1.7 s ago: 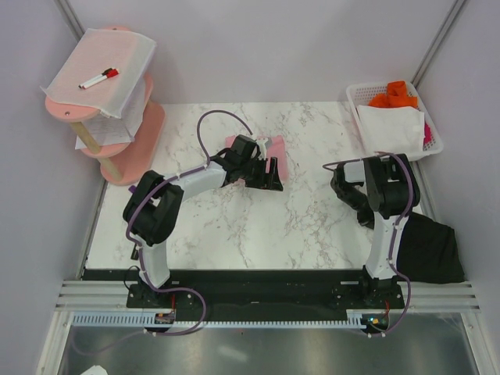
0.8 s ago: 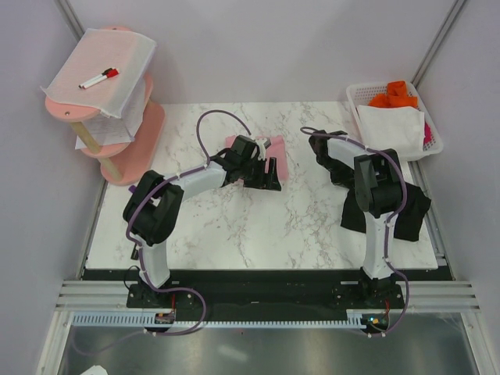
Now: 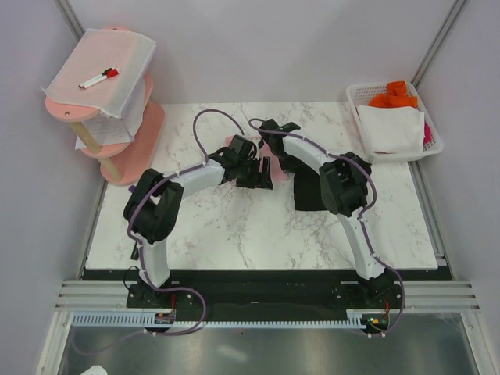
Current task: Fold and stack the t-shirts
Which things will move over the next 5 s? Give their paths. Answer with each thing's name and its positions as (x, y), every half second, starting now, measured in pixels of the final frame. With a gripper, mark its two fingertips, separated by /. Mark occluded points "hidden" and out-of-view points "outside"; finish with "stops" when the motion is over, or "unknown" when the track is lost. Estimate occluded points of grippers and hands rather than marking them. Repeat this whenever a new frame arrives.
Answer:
robot's left gripper: (256, 187)/(273, 188) (255, 182)/(273, 183) (274, 154)/(291, 156) (281, 153)/(297, 153) (291, 160)/(306, 161) (297, 165)/(305, 165) (304, 166)/(304, 166) (308, 171)/(308, 171) (314, 168)/(314, 168) (310, 168)/(310, 168) (293, 167)/(314, 170)
robot's right gripper: (298, 172)/(298, 172) (294, 146)/(315, 145) (347, 162)/(362, 167) (341, 158)/(354, 164) (339, 157)/(352, 162) (340, 158)/(352, 163) (348, 167)/(348, 167) (360, 158)/(360, 158) (364, 181)/(364, 181) (354, 161)/(374, 174) (356, 165)/(356, 165)

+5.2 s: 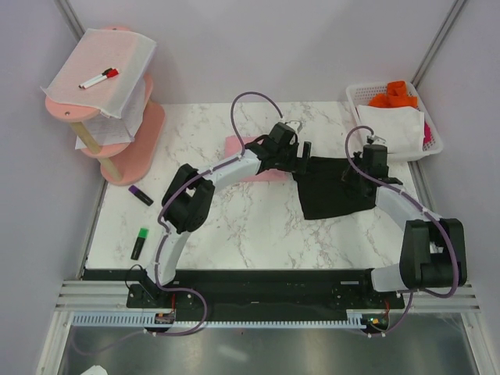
black t-shirt: (335, 187) (324, 182) (309, 179) stops
pink t-shirt: (255, 159) (253, 159) (244, 159) (244, 159) (244, 159) (234, 163) (238, 167) (255, 164) (286, 163) (295, 169) (305, 174)
robot's left gripper: (287, 166)/(309, 169) (253, 153)/(275, 154) (243, 161)/(266, 161) (232, 162)/(255, 161) (229, 163)/(252, 162) (225, 161)/(248, 160) (200, 150)/(224, 146) (201, 157)/(225, 152) (202, 161)/(226, 157) (204, 164)/(227, 160) (205, 165)/(228, 161)
robot's right gripper: (343, 173)/(343, 173) (320, 175)/(320, 175) (298, 167)/(312, 169) (269, 133)/(286, 137) (266, 142)/(282, 146) (257, 152)/(257, 152) (252, 155)/(252, 155) (267, 143)/(267, 143) (299, 143)/(299, 143) (307, 149)/(307, 149) (329, 157)/(329, 157)

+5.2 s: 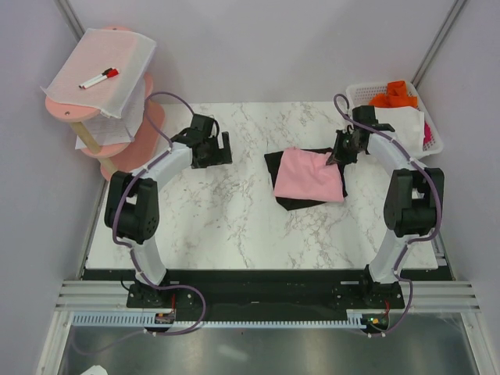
robot's left gripper: (208, 166)/(231, 162) (250, 165)/(267, 162) (284, 182)/(291, 181) (290, 182)/(290, 182) (293, 189)/(293, 189) (293, 191)/(293, 191) (280, 197)/(297, 197) (288, 170)/(289, 170) (294, 169)/(294, 169) (285, 168)/(285, 168) (287, 165)/(287, 165)
robot's right gripper: (328, 163)/(328, 163) (329, 154)/(329, 154) (327, 157)/(327, 157) (327, 156)/(327, 156) (323, 152)/(323, 152) (320, 143)/(320, 143) (317, 147)/(337, 153) (320, 142)/(320, 142) (305, 163)/(305, 163) (312, 178)/(312, 178) (312, 171)/(312, 171)

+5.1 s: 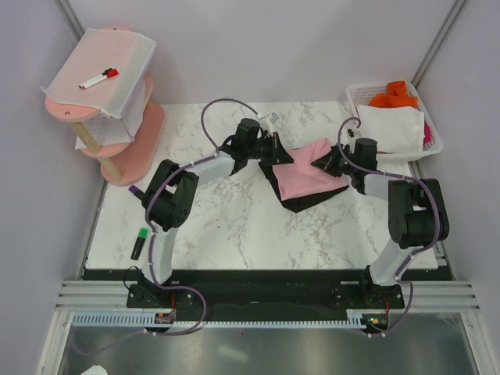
black t-shirt: (306, 177) (306, 177) (306, 177) (306, 177) (306, 177) (306, 177) (306, 177) (306, 177) (306, 177) (314, 184) (326, 196)
pink t-shirt: (309, 170) (309, 170) (309, 170) (309, 171) (309, 171) (309, 173) (309, 173) (309, 173) (309, 173) (317, 180) (330, 192)
robot's left gripper: (293, 161)/(293, 161) (307, 193)/(307, 193) (305, 204)/(305, 204) (306, 194)/(306, 194) (278, 164)/(278, 164) (270, 169)/(270, 169) (268, 174)/(268, 174) (262, 173)/(262, 173) (221, 175)/(243, 172) (218, 177)/(240, 173) (217, 177)/(240, 174)
robot's right gripper: (312, 164)/(312, 164) (308, 150)/(308, 150) (307, 151)/(307, 151) (310, 144)/(310, 144) (307, 181)/(307, 181) (307, 142)/(307, 142) (308, 150)/(308, 150) (286, 130)/(286, 130) (273, 155)/(273, 155) (283, 159)/(283, 159) (299, 174)/(299, 174)

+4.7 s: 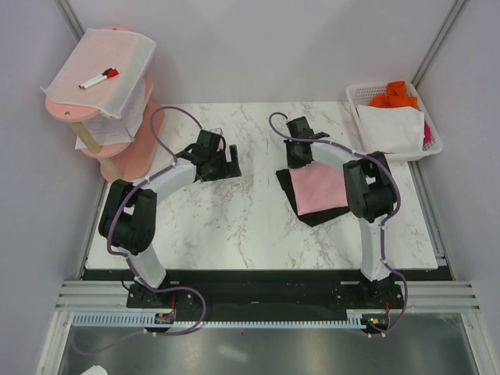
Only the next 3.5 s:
black t-shirt: (320, 190) (330, 200) (330, 200) (334, 201) (347, 203) (363, 206) (373, 211) (383, 216)
pink t-shirt: (323, 187) (334, 195) (334, 195) (339, 196) (350, 198) (366, 203) (378, 208) (391, 212)
robot's right gripper: (292, 167)/(292, 167) (298, 174)/(298, 174) (278, 191)/(278, 191) (284, 196)/(284, 196) (301, 190)/(301, 190) (340, 191)/(340, 191) (356, 201)/(356, 201) (317, 174)/(342, 175)

